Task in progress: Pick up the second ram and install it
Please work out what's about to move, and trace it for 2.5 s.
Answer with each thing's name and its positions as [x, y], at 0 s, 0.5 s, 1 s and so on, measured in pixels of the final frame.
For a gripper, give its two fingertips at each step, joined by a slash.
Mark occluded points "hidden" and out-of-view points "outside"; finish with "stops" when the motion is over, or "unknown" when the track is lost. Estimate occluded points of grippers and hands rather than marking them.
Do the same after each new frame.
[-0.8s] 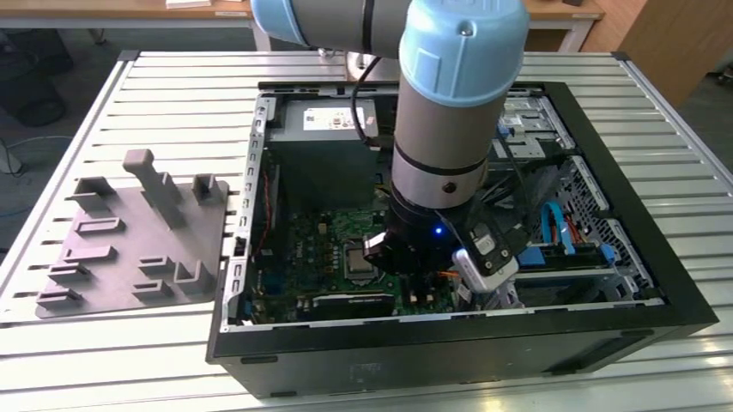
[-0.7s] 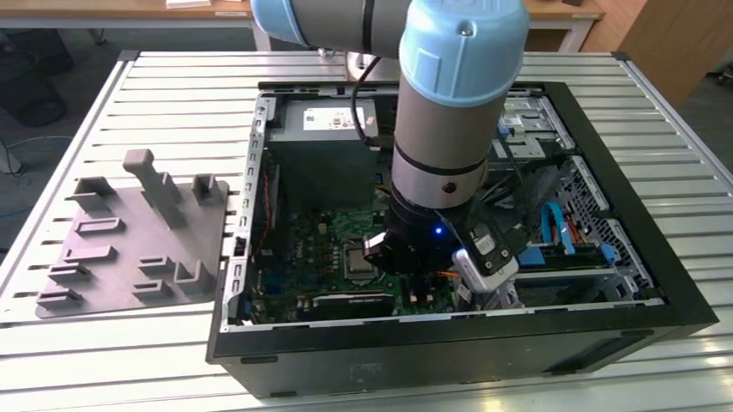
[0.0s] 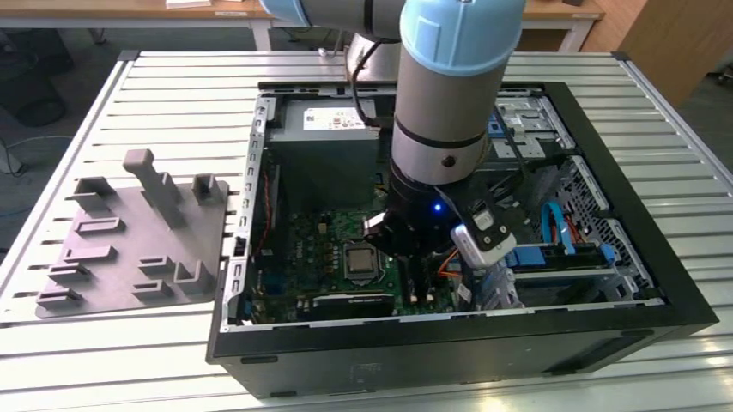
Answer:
gripper: [417, 272]/[417, 272] [415, 260]/[414, 260] [414, 252]/[414, 252] [416, 243]/[416, 243] [418, 233]/[418, 233] [419, 230]/[419, 230]

